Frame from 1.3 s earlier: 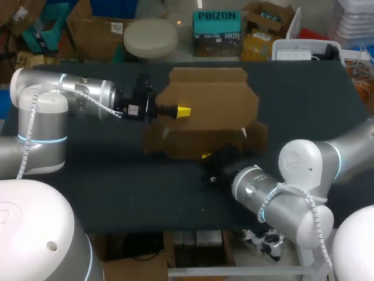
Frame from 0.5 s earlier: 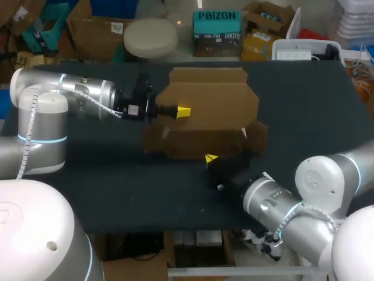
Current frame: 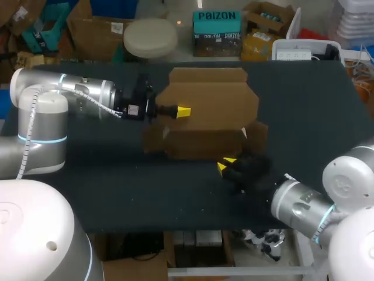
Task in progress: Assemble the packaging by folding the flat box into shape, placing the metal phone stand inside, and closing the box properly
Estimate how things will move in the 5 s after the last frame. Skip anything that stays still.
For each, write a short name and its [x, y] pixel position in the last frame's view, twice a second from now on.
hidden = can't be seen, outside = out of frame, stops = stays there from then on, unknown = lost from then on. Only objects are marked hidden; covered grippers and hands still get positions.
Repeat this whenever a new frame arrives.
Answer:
robot's right gripper: [227, 164] [248, 165] [267, 170] [279, 172] [294, 166] [289, 154] [273, 146] [266, 144] [262, 141] [260, 142] [258, 146]

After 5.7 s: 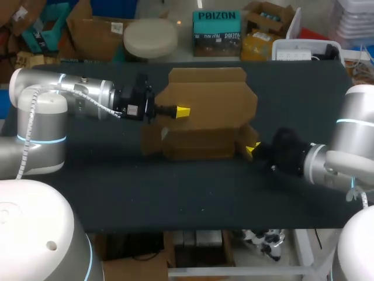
robot's right gripper: [252, 148] [246, 149] [238, 152] [236, 152] [245, 157] [254, 158] [256, 151] [250, 146] [246, 143] [242, 142] [238, 142]

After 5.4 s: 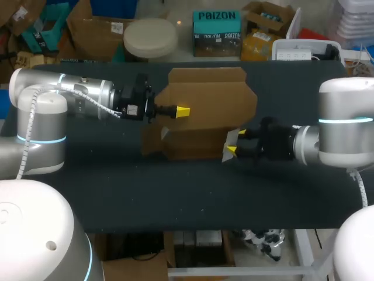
cardboard packaging box: [202, 114] [202, 114] [202, 114] [203, 114] [203, 114] [203, 114] [203, 114] [202, 113] [201, 111] [202, 113] [205, 122]
robot's left gripper: [184, 110] [184, 110] [184, 110] [185, 110] [185, 110] [185, 110] [184, 111] [184, 110] [184, 110] [182, 107] [169, 110]
robot's right gripper: [236, 141] [236, 140] [235, 140] [237, 139] [237, 138] [238, 136] [238, 137] [236, 136] [236, 134] [235, 134] [238, 130]

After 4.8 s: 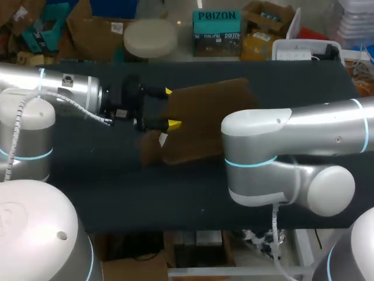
cardboard packaging box: [202, 121] [210, 124] [219, 122] [224, 123] [228, 124] [230, 119] [227, 109] [222, 104] [216, 107] [213, 115] [210, 122]
robot's left gripper: [173, 109] [162, 109] [148, 108] [137, 107] [131, 105] [130, 104] [125, 100] [125, 103] [128, 108] [131, 118] [131, 118]
robot's right gripper: [235, 133] [242, 127] [243, 125] [245, 125] [250, 131] [254, 129] [260, 127] [259, 131] [260, 133] [257, 144] [256, 147]

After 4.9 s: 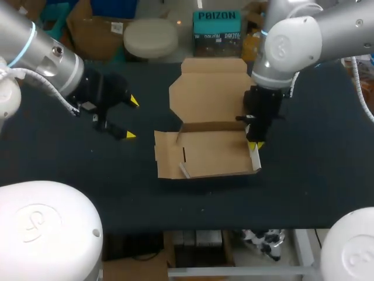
cardboard packaging box: [210, 122] [210, 125] [208, 133] [202, 139] [201, 140] [201, 139] [201, 139] [202, 139] [202, 139] [202, 137] [202, 135]
robot's right gripper: [256, 147] [258, 151] [253, 156] [248, 157] stops

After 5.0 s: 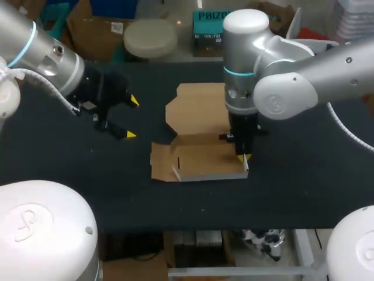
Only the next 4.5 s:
robot's left gripper: [132, 118] [132, 118] [132, 118] [132, 118] [132, 118] [132, 118] [131, 117] [125, 120] [132, 135] [133, 136]

